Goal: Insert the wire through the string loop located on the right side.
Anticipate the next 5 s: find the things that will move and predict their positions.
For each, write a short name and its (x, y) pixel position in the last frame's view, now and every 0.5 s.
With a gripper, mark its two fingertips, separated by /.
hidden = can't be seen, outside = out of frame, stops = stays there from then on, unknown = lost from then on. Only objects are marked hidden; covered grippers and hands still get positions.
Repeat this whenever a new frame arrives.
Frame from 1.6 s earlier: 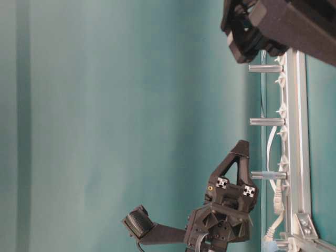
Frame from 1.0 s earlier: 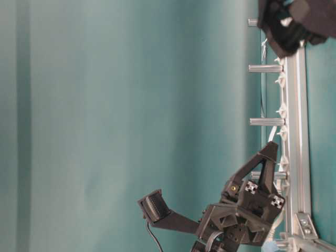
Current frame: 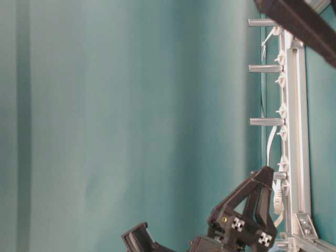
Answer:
left gripper: (270, 167)/(265, 167) (273, 169)/(264, 169) (277, 170)/(264, 171) (280, 165)/(265, 168) (282, 162)/(267, 166) (283, 162)/(268, 165) (282, 161)/(267, 164) (280, 159)/(265, 163) (282, 158)/(267, 162) (284, 158)/(268, 161) (285, 158)/(269, 161)

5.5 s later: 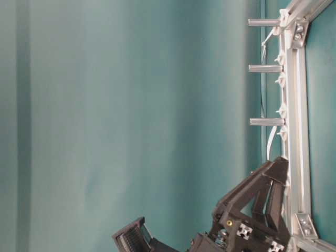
left gripper: (284, 157)/(270, 161) (284, 157)/(270, 161) (282, 155)/(268, 159) (280, 154)/(267, 158) (279, 153)/(266, 156) (276, 150)/(263, 154) (278, 149)/(265, 153) (282, 147)/(268, 151) (285, 145)/(270, 149) (288, 145)/(272, 148) (296, 146)/(279, 147)

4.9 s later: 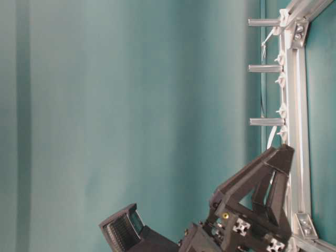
left gripper: (290, 145)/(274, 148) (325, 148)/(303, 143) (334, 113)/(326, 110) (335, 37)/(335, 39) (335, 1)/(335, 1) outside outside outside outside outside outside

